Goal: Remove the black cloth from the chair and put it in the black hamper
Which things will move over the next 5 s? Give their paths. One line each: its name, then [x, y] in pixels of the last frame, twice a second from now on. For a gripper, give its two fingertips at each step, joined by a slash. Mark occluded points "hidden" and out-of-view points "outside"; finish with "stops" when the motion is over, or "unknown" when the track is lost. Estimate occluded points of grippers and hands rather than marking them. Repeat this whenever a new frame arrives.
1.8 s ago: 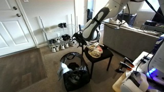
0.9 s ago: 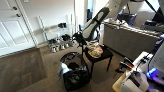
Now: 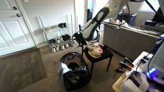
gripper: [77, 47]/[72, 42] [78, 48]/[73, 44] [85, 46]/[80, 42] [87, 44]/[84, 39] [92, 42]/[91, 37] [94, 42]/[94, 37] [93, 42]/[93, 37] [96, 39]/[97, 34] [101, 35]/[103, 31] [103, 38]/[105, 35] [103, 40]/[105, 38]

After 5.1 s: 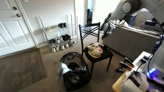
black cloth: [105, 47] [105, 47] [105, 47] [105, 47] [105, 47] [105, 47] [105, 47] [105, 47] [105, 47] [105, 47] [106, 43]
gripper: [102, 40]/[105, 38] [103, 40]/[106, 38] [104, 41]/[107, 39] [104, 42]/[107, 39] [105, 43]/[107, 41] [105, 46]/[107, 44] [105, 46]/[107, 45] [105, 48]/[107, 46] [105, 48]/[106, 47] [106, 47]/[106, 46] [107, 43]/[107, 43]

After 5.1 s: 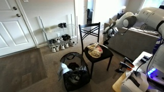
black cloth: [106, 43] [105, 41] [105, 40] [102, 39] [97, 37] [91, 37] [87, 39] [81, 42] [80, 46] [82, 42] [82, 42]
gripper: [107, 42]/[107, 42] [106, 39]/[106, 39] [106, 39]/[106, 39] [104, 39]/[104, 39] [98, 36]/[98, 36] [92, 35]/[92, 35] [87, 38]/[87, 37] [82, 41]/[82, 41] [82, 45]/[82, 45] [84, 41]/[84, 41] [84, 42]/[84, 41]

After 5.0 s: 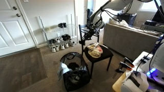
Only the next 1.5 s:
black cloth: [82, 42] [81, 44] [77, 46] [75, 47]
gripper: [84, 42]/[84, 41] [82, 43]/[82, 43] [79, 44]/[79, 44] [75, 46]/[74, 46]

